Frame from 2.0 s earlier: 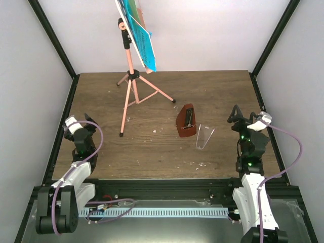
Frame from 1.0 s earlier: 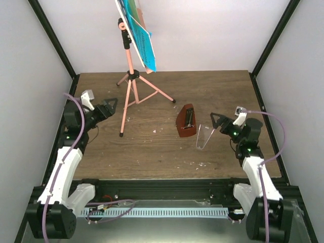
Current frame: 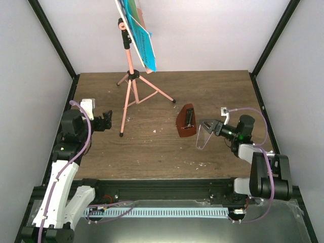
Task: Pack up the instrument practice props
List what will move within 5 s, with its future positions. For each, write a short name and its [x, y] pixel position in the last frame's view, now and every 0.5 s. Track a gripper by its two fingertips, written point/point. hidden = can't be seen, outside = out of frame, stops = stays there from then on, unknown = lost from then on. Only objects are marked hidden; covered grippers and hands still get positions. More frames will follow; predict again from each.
brown wooden metronome: [186, 121] [186, 121] [184, 121] [173, 123] [173, 123] [173, 123] [173, 123] [175, 123] [176, 124] [167, 136] [160, 148]
robot's left gripper: [93, 111]/[112, 111] [92, 111]/[111, 111] [92, 111]/[111, 111] [92, 111]/[111, 111] [126, 111]/[141, 116] [160, 111]/[175, 117] [169, 107]/[184, 111] [172, 103]/[188, 109] [172, 109]/[182, 113] [164, 117]/[175, 123] [153, 134]/[163, 140]
robot's right gripper: [199, 121]/[204, 122] [196, 119]/[199, 121] [192, 120]/[195, 123] [177, 125]/[182, 124] [183, 119]/[193, 117] [192, 119]/[206, 121] [195, 118]/[209, 121] [196, 119]/[210, 121] [199, 119]/[214, 122] [199, 120]/[214, 123] [196, 124]/[208, 126]

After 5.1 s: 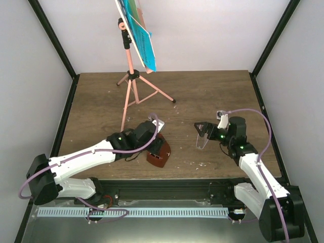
robot's left gripper: [154, 135]/[164, 141] [158, 136]/[169, 143] [155, 125]/[173, 136] [109, 102]/[129, 105] [93, 110]/[114, 110] stops
robot's right gripper: [195, 124]/[207, 127] [194, 127]/[206, 129] [191, 128]/[202, 128] [176, 137]/[184, 125] [159, 141]/[168, 125] [153, 148]/[163, 133] [155, 148]/[166, 134] [155, 148]/[167, 134] [158, 149]/[170, 136] stops

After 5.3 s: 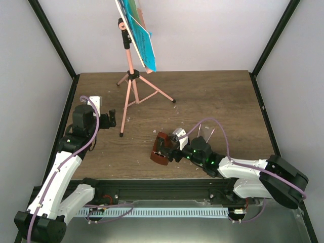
robot's left gripper: [94, 110]/[115, 111] [94, 110]/[115, 111] [94, 110]/[115, 111] [94, 110]/[115, 111] [94, 110]/[115, 111] [107, 111]/[124, 114] [146, 127]/[157, 135] [152, 134]/[161, 144] [155, 136]/[162, 145] stops
robot's right gripper: [160, 148]/[170, 137] [161, 147]/[169, 138] [161, 146]/[169, 138] [159, 145]/[169, 136] [158, 147]/[171, 135] [174, 130]/[188, 120] [195, 123]/[208, 123] [194, 126]/[205, 126] stops

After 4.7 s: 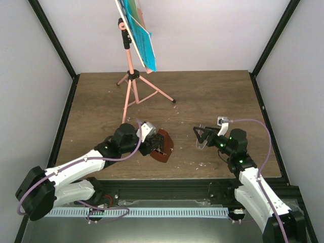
robot's left gripper: [156, 136]/[161, 142] [152, 134]/[161, 143] [141, 139]/[151, 142] [144, 148]/[153, 149] [146, 151]/[154, 152] [149, 146]/[157, 150] [153, 146]/[159, 150] [156, 150]/[163, 155] [133, 114]/[145, 120] [96, 98]/[115, 100] [91, 103]/[111, 104]
robot's right gripper: [194, 128]/[206, 128] [195, 127]/[206, 127] [189, 129]/[199, 131] [176, 148]/[185, 151] [175, 155]/[181, 158] [173, 150]/[178, 151] [170, 144]/[175, 146] [170, 137]/[178, 139] [196, 128]/[208, 135] [203, 137]/[217, 145] [202, 139]/[211, 143]

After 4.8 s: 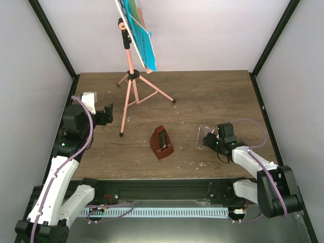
clear plastic metronome cover: [204, 136] [204, 136] [204, 136] [205, 136] [196, 144] [182, 154] [168, 165] [166, 169] [167, 171] stops
robot's left gripper: [93, 103]/[112, 104] [92, 103]/[111, 105] [92, 104]/[111, 105] [92, 104]/[111, 106] [94, 106]/[113, 107] [109, 111]/[123, 113] [148, 134]/[150, 140] [157, 159]/[156, 163] [156, 166]/[155, 167] [156, 168]/[156, 169] [156, 170]/[156, 171]
robot's right gripper: [204, 139]/[214, 145] [201, 139]/[208, 142] [205, 140]/[208, 142] [208, 143]/[208, 143] [202, 124]/[202, 125] [181, 132]/[181, 132] [173, 166]/[173, 166] [170, 172]/[170, 172] [169, 172]/[169, 172] [170, 173]/[170, 173] [167, 170]/[172, 168]

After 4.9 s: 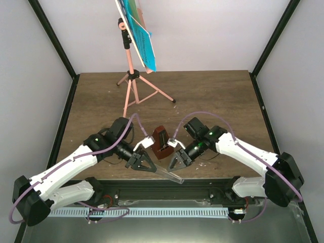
brown wooden metronome: [161, 143] [161, 143] [161, 143] [161, 143] [161, 143] [161, 143] [161, 143] [161, 143] [164, 141] [168, 139] [168, 137]
clear plastic metronome cover: [168, 174] [171, 162] [176, 136] [179, 121] [184, 122] [185, 120] [185, 122] [190, 130] [191, 133] [192, 135] [187, 137]
robot's left gripper: [156, 171]/[156, 171] [162, 161]/[162, 162] [166, 137]/[166, 137] [167, 126]/[167, 126] [172, 128]/[172, 128] [173, 127]/[173, 127] [172, 126]/[173, 130] [152, 147]/[160, 151] [154, 156]/[162, 159] [165, 147]/[172, 151] [143, 126]/[154, 130]
robot's right gripper: [168, 171]/[171, 170] [168, 141]/[178, 134] [187, 119]/[197, 112] [189, 122]/[194, 117] [186, 120]/[189, 115] [185, 118]/[187, 114] [186, 117]/[188, 114] [191, 125]/[197, 122] [188, 132]/[195, 129] [191, 132]/[199, 129] [184, 136]/[192, 132]

